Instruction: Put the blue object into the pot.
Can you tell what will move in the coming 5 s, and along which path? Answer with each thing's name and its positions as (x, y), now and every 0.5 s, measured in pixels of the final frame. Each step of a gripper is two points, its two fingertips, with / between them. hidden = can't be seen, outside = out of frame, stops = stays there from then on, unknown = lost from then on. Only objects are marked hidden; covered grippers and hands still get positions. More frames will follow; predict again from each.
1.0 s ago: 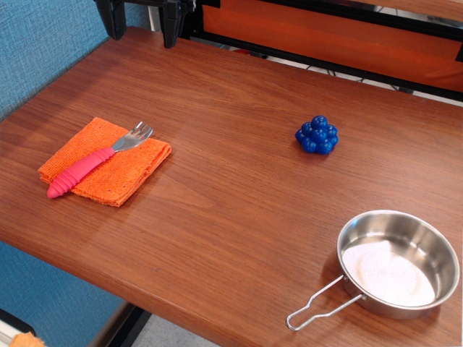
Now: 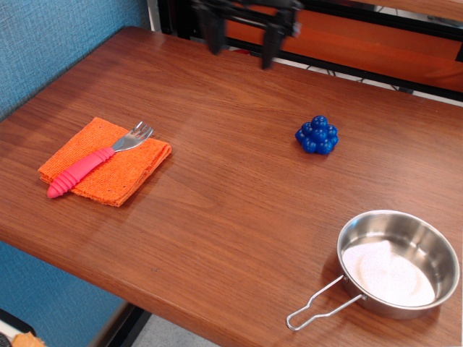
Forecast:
blue toy berry cluster: (317, 135) (317, 135) (317, 135) (312, 134) (310, 133) (310, 129) (331, 121) (396, 210) (405, 247) (387, 266) (382, 271)
black robot gripper: (215, 54)/(265, 69) (278, 88)/(323, 106) (298, 111)/(341, 133) (285, 121)/(326, 142) (286, 134)/(326, 152) (285, 129)/(326, 148) (300, 121)/(348, 145) (359, 205)/(415, 241) (368, 242)/(424, 281) (351, 255)/(409, 294) (344, 233)/(405, 272)

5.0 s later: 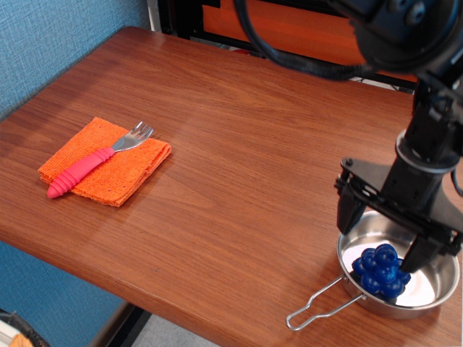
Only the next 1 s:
black robot gripper: (344, 233)/(405, 272) (273, 172)/(331, 198) (199, 147)/(252, 159)

